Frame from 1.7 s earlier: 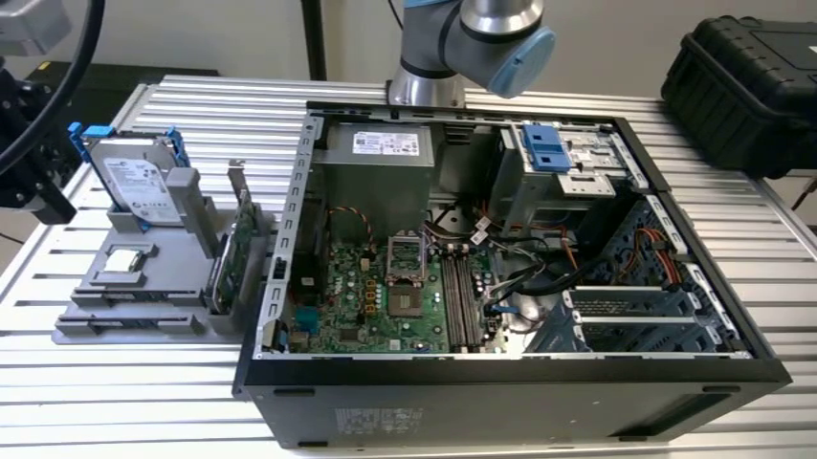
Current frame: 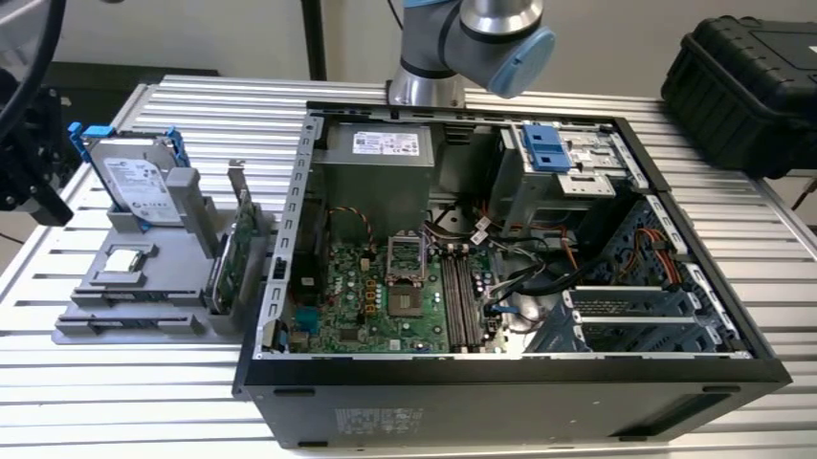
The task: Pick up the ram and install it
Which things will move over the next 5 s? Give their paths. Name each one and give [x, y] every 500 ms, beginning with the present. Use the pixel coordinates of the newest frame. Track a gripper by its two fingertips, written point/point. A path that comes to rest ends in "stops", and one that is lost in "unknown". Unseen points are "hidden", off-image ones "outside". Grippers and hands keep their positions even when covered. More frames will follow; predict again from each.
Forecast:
gripper: [56, 220]/[56, 220] [55, 221]/[55, 221] [54, 221]/[54, 221] [54, 221]/[54, 221] [54, 222]/[54, 222] [55, 222]/[55, 222] [57, 223]/[57, 223] [58, 223]/[58, 223] [58, 223]/[58, 223] [18, 253]/[75, 177] [19, 253]/[74, 177]

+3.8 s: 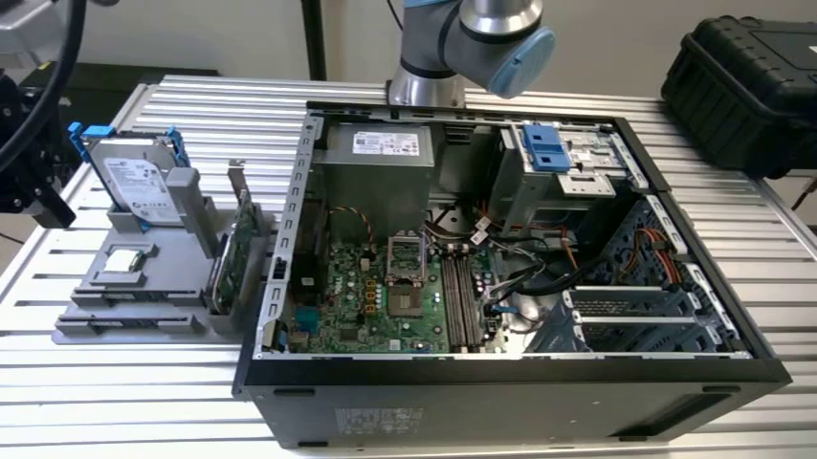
gripper: [58, 223]/[58, 223] [58, 223]/[58, 223] [19, 253]/[74, 177] [20, 253]/[74, 177] [19, 253]/[73, 177] [16, 254]/[68, 178] [17, 256]/[70, 180] [23, 261]/[73, 185] [27, 265]/[76, 190] [32, 269]/[79, 193] [35, 271]/[80, 196]

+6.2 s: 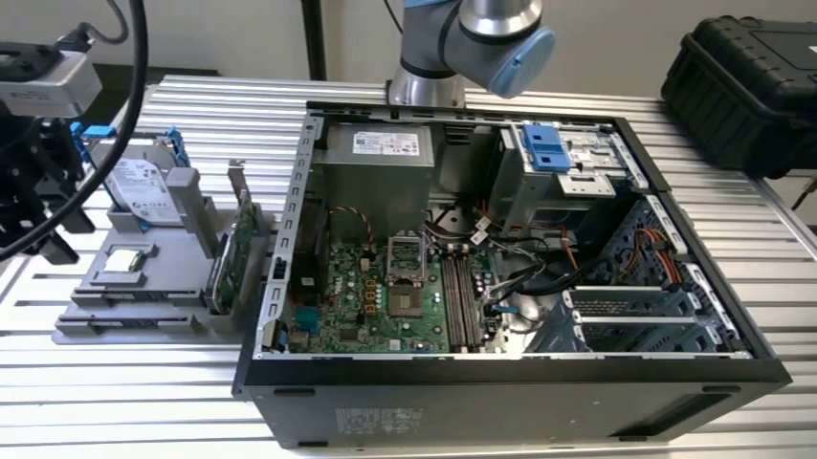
gripper: [42, 277]/[84, 202] [44, 280]/[85, 205] [48, 283]/[87, 208] [51, 286]/[90, 212] [53, 288]/[91, 214] stops

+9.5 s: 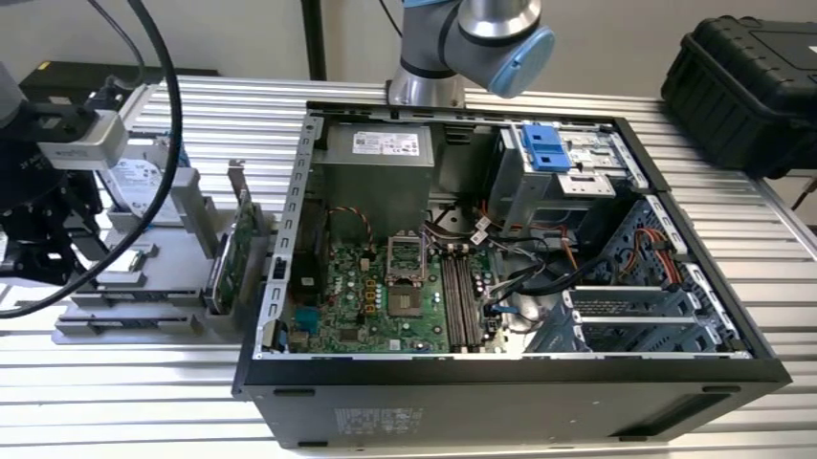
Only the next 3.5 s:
gripper: [66, 304]/[100, 232] [68, 306]/[101, 233] [71, 309]/[103, 237] [75, 312]/[106, 241] [79, 316]/[109, 244] [82, 319]/[112, 248] [85, 323]/[115, 252] [87, 325]/[117, 255]

